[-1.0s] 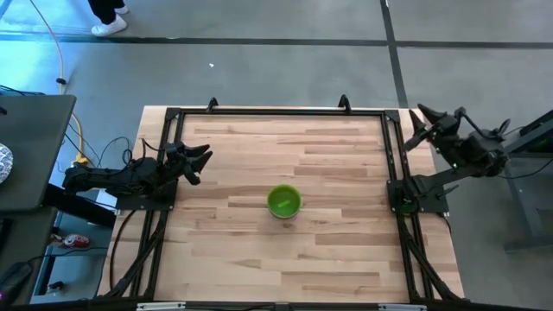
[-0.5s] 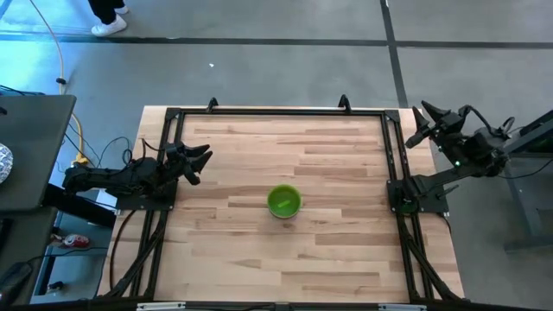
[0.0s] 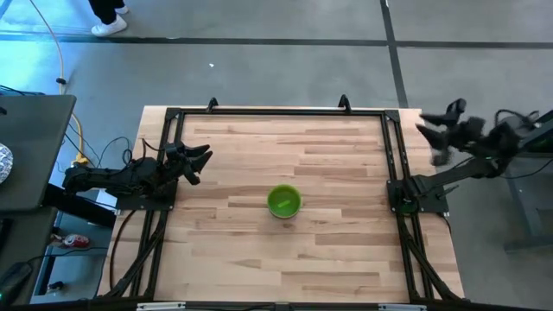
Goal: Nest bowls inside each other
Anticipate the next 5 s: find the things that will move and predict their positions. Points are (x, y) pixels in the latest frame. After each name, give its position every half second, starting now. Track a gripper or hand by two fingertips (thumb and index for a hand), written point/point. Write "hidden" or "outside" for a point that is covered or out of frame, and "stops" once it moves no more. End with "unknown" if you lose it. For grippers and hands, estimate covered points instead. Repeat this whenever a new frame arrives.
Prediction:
robot's left gripper: (210, 146)/(212, 152) (210, 146)/(212, 151) (211, 148)/(214, 154) (210, 147)/(213, 152) (209, 145)/(212, 150) (209, 145)/(212, 150) (213, 151)/(215, 157) (217, 162)/(217, 171) (218, 166)/(218, 176) (218, 167)/(218, 176) (221, 174)/(220, 184)
robot's right gripper: (413, 122)/(416, 114) (426, 173)/(421, 164) (432, 176)/(427, 167) (438, 153)/(438, 147) (435, 158)/(434, 154) (408, 164)/(407, 161) (382, 170)/(382, 167) (368, 172)/(367, 169) (359, 176)/(358, 173) (357, 177)/(356, 174) (352, 177)/(351, 174)

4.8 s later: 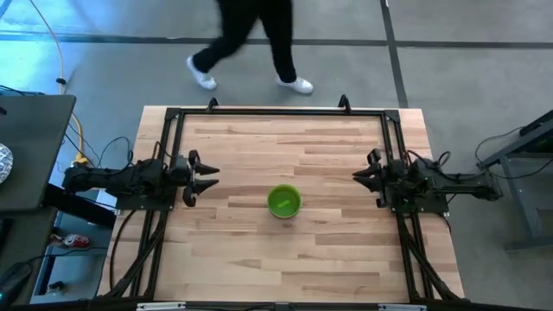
human hand: outside outside outside outside outside outside outside outside (1, 294)/(12, 291) (1, 287)/(15, 288) (2, 277)/(19, 282)
robot's right gripper: (353, 177)/(352, 175) (349, 179)/(348, 177) (347, 182)/(347, 180) stops

